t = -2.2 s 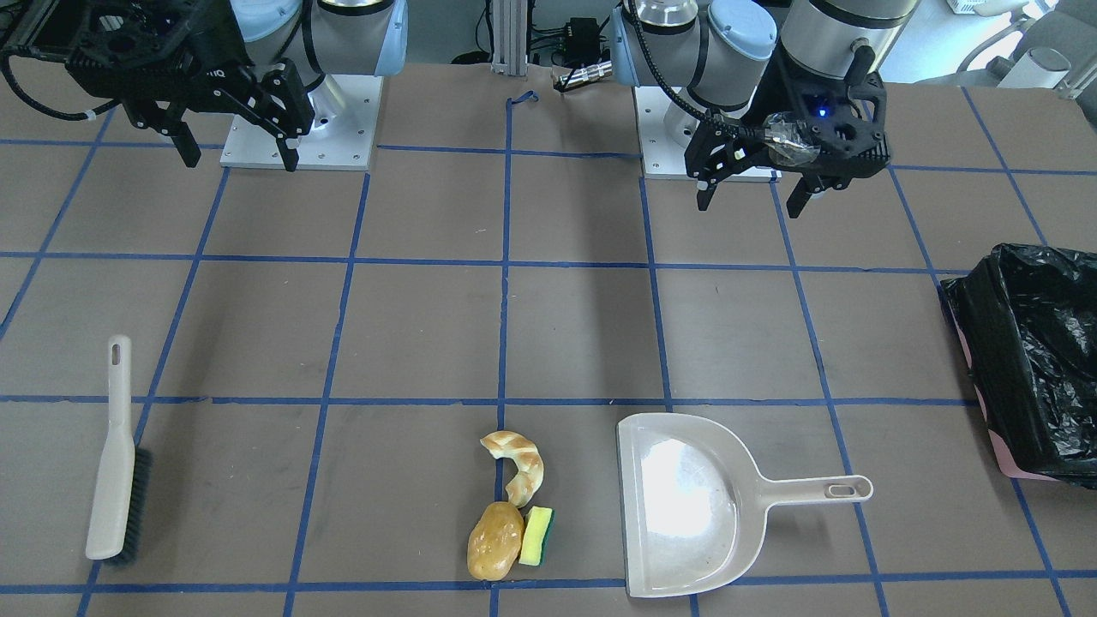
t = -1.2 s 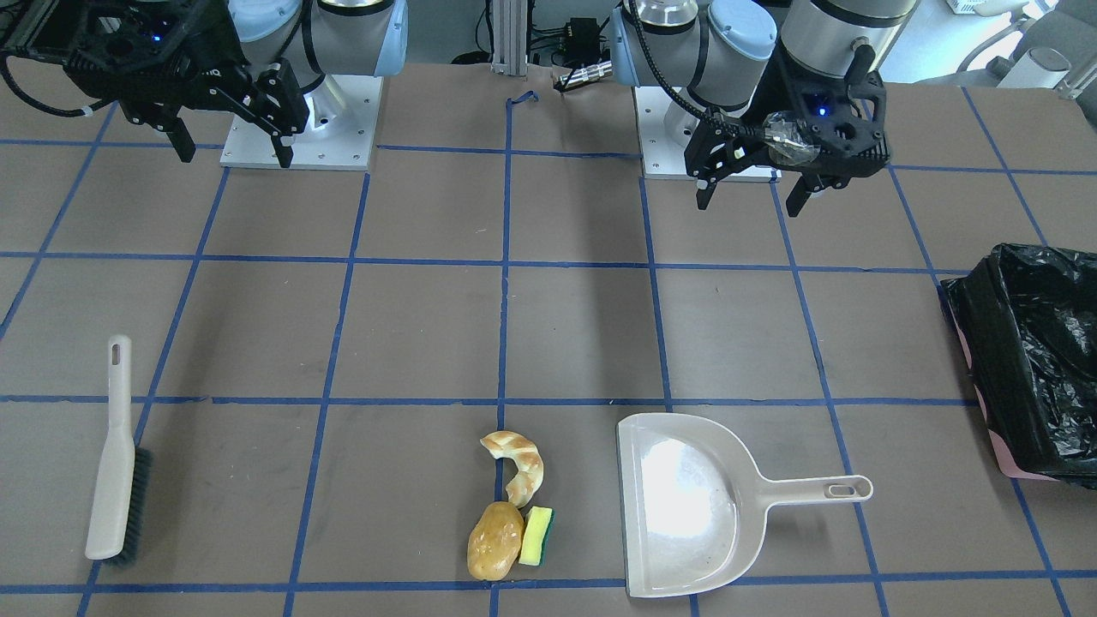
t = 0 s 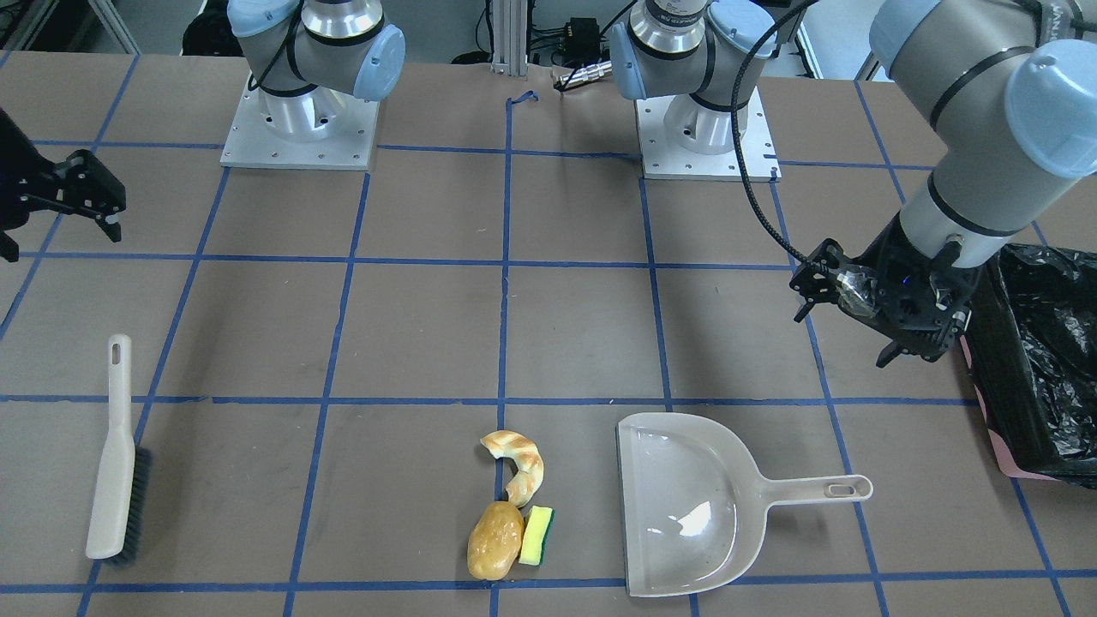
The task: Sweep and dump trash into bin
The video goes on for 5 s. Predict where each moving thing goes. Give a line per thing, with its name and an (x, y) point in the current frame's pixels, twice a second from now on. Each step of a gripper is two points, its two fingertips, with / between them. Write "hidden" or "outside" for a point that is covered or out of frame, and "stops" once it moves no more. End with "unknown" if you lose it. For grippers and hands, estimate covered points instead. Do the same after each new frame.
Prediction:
white hand brush: (117, 466) (117, 466) (117, 466) (117, 466) (117, 466) (117, 466) (117, 466) (119, 465) (120, 465) (178, 483) (268, 479)
robot's left gripper: (873, 359)/(798, 319) (871, 418)/(808, 362) (876, 458)/(827, 393) (855, 475)/(813, 410) (844, 477)/(804, 411) (847, 505)/(816, 437) (833, 527)/(815, 460) (833, 530)/(816, 466) (828, 522)/(813, 469) (822, 511)/(812, 474) (816, 503)/(810, 479)
robot's right gripper: (116, 237)/(21, 255) (94, 320)/(4, 342) (111, 370)/(29, 391) (136, 383)/(62, 400) (152, 377)/(85, 393) (152, 378)/(97, 391) (151, 379)/(103, 390) (139, 379)/(120, 384) (138, 381)/(118, 385) (196, 398)/(176, 401) (297, 396)/(277, 397)

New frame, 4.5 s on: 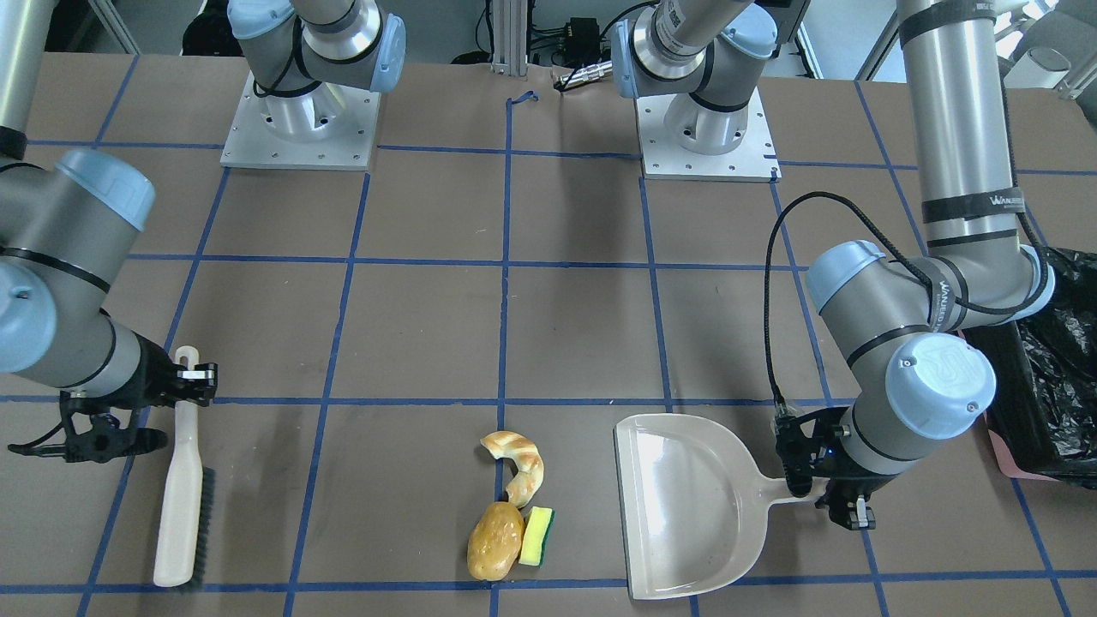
white hand brush: (183, 485) (277, 479) (341, 474) (399, 473) (447, 480) (499, 483) (560, 478) (594, 469) (626, 459) (618, 439) (565, 406)
curved croissant: (518, 463) (518, 463) (518, 463) (518, 463) (518, 463) (525, 464) (549, 468) (557, 466) (565, 464) stops
brown potato: (495, 540) (495, 540) (495, 540) (498, 540) (509, 542) (539, 543) (611, 540) (638, 542) (662, 545) (675, 546) (674, 544)
yellow-green sponge: (537, 535) (537, 535) (537, 535) (538, 535) (545, 534) (576, 529) (657, 515) (678, 512) (696, 510) stops
robot's right gripper: (205, 398)/(185, 401) (305, 396)/(286, 396) (374, 385)/(355, 384) (420, 397)/(402, 397) (466, 402)/(448, 402) (517, 405)/(499, 404) (578, 399)/(560, 398) (631, 389)/(613, 388) (661, 378)/(643, 377) (650, 355)/(631, 353) (599, 320)/(581, 316)

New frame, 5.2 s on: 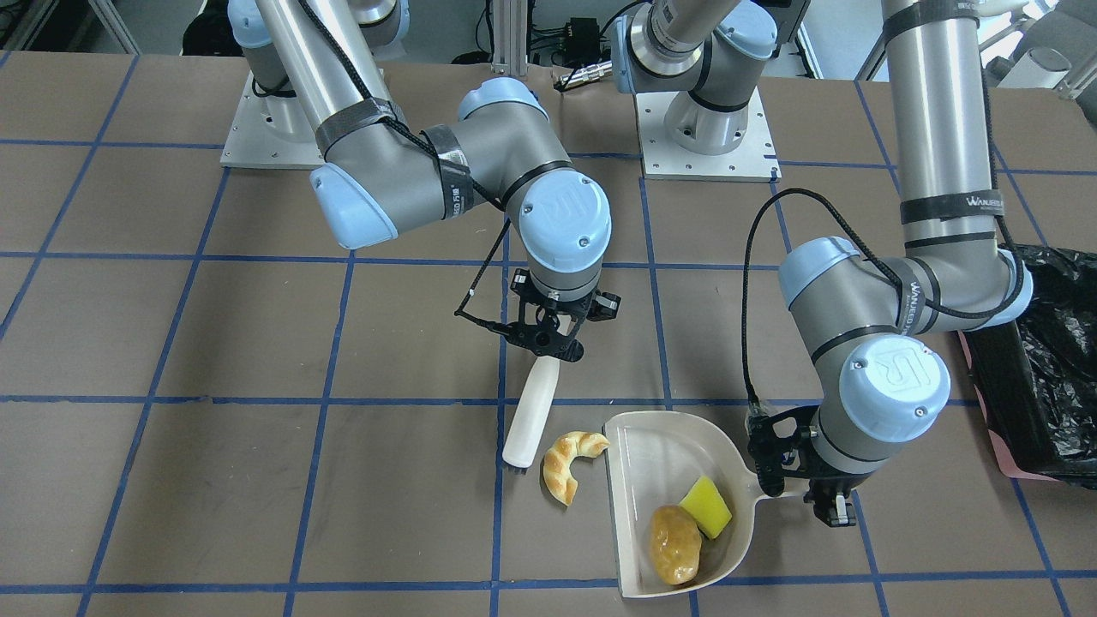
white hand brush: (540, 391) (545, 400) (551, 409) (575, 434) (605, 460) (638, 462) (636, 439) (614, 412) (528, 420) (380, 428) (232, 435)
white dustpan: (689, 500) (689, 500) (689, 500) (689, 500) (689, 500) (689, 500) (689, 500) (689, 501) (692, 504) (809, 482) (927, 459)
curved croissant: (569, 463) (570, 463) (571, 463) (593, 483) (622, 502) (654, 490) (659, 486) (657, 486) (659, 490) (775, 468) (890, 446)
brown potato: (674, 543) (674, 543) (674, 543) (674, 543) (675, 544) (684, 550) (686, 552) (686, 552) (690, 557) (818, 536) (946, 515)
yellow-green sponge: (704, 507) (704, 507) (704, 507) (704, 507) (705, 507) (712, 506) (713, 506) (713, 506) (718, 509) (834, 485) (951, 460)
robot's left gripper: (809, 498)/(803, 475) (810, 499)/(804, 475) (809, 498)/(803, 474) (809, 498)/(803, 474) (809, 498)/(803, 474) (808, 498)/(802, 474) (808, 498)/(802, 474) (808, 498)/(802, 474) (813, 499)/(805, 475) (867, 497)/(857, 473) (1020, 471)/(1005, 445)
robot's right gripper: (575, 313)/(559, 308) (570, 309)/(554, 302) (588, 329)/(572, 323) (608, 358)/(592, 352) (641, 375)/(624, 370) (674, 376)/(656, 372) (692, 356)/(674, 351) (659, 327)/(640, 321) (563, 328)/(544, 323) (403, 327)/(383, 325) (250, 343)/(230, 341)

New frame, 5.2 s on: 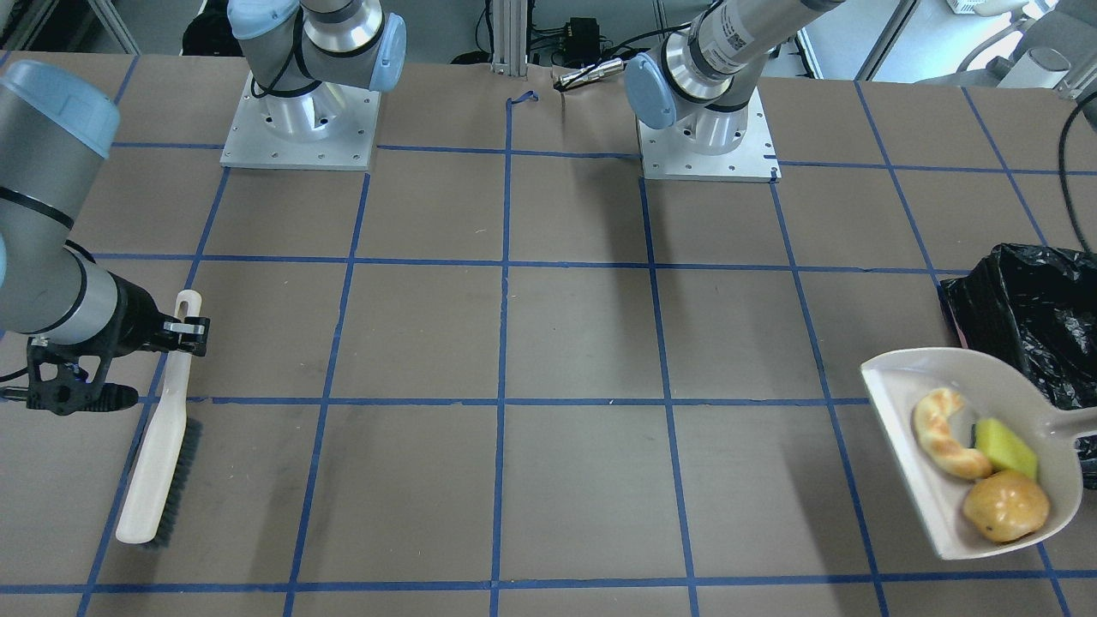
white hand brush: (163, 439) (149, 448) (135, 458) (127, 464) stops
white dustpan: (982, 449) (1027, 379) (1072, 308) (1093, 281) (1091, 287) (1089, 285) (1091, 280) (1094, 274) hidden hidden hidden
curved croissant: (944, 435) hidden hidden hidden hidden hidden hidden (1034, 360) stops
brown potato: (1006, 506) hidden hidden hidden hidden (1071, 365) (1073, 400) (1075, 440) stops
robot's left gripper: outside/(1095, 412) outside outside outside outside outside outside outside outside outside outside
robot's right gripper: (204, 348)/(184, 348) (170, 363)/(150, 364) (166, 376)/(146, 377) (160, 384)/(141, 384) (161, 384)/(141, 385) (155, 389)/(134, 389) (162, 388)/(91, 387) (148, 340)/(69, 339) (155, 277)/(64, 272) (237, 253)/(144, 251) (256, 247)/(163, 246)

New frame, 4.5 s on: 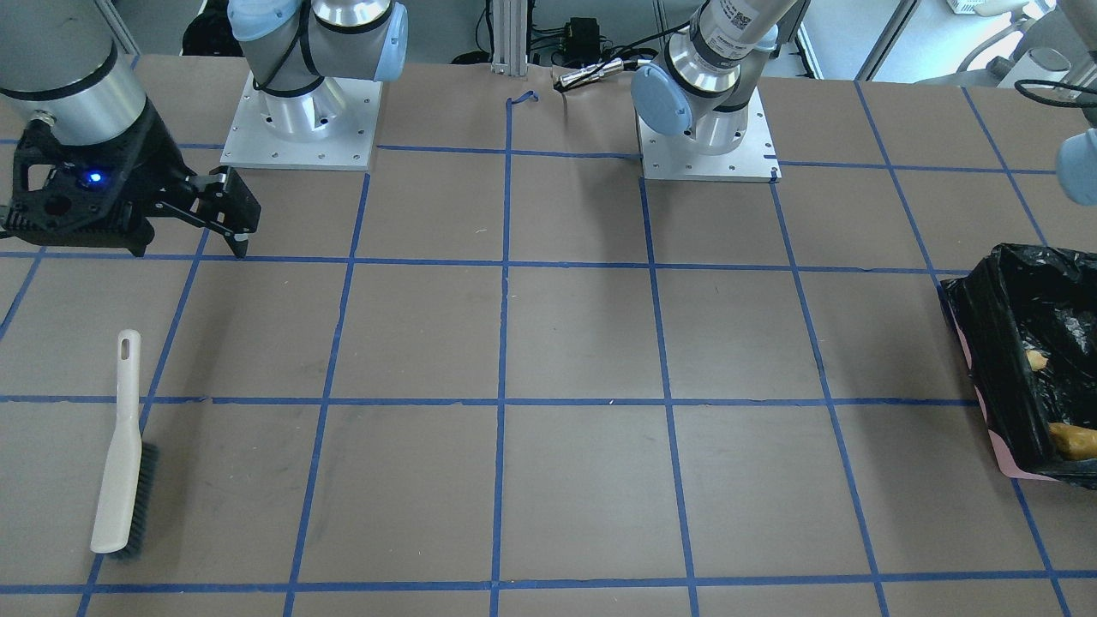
robot's left gripper: outside outside outside outside outside outside outside outside outside outside (1001, 390)/(985, 365)
robot's right gripper: (242, 251)/(149, 250) (256, 246)/(163, 245) (255, 225)/(160, 223) (267, 219)/(172, 219) (288, 216)/(195, 219) (290, 216)/(197, 219) (293, 216)/(202, 219) (295, 216)/(204, 218) (293, 207)/(200, 210) stops

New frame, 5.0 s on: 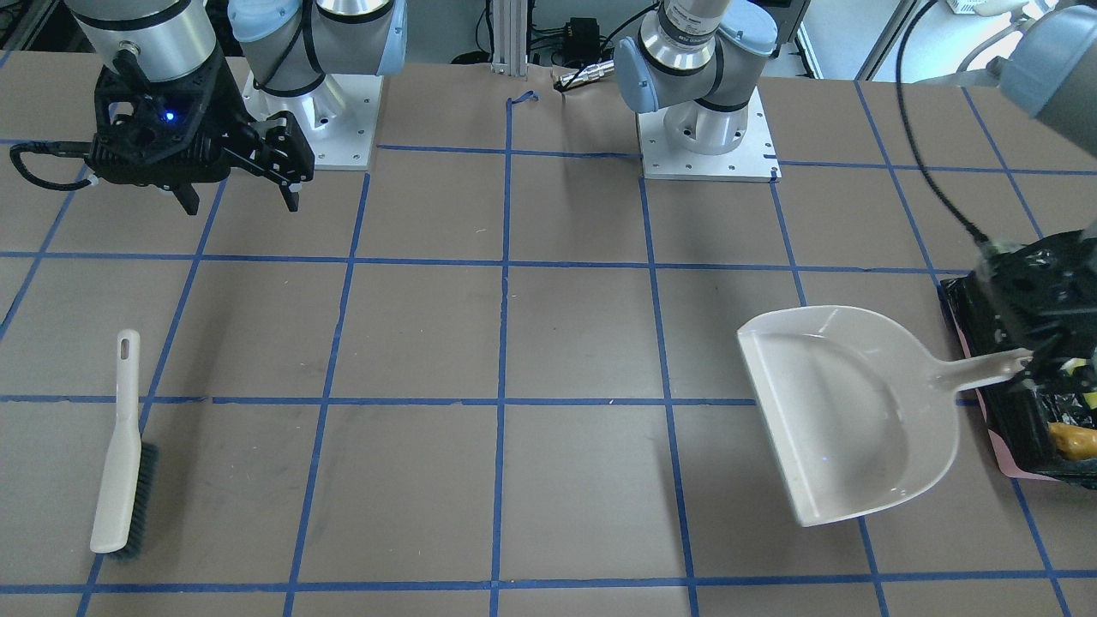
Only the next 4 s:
white dustpan: (862, 405) (777, 445) (697, 484) (688, 490) stops
robot's left gripper: (1017, 388)/(1001, 363) (852, 414)/(840, 390) (819, 468)/(809, 443) (802, 490)/(795, 466) (814, 487)/(808, 464) (816, 498)/(802, 453) (782, 497)/(743, 430) (747, 449)/(686, 399) (764, 341)/(688, 310)

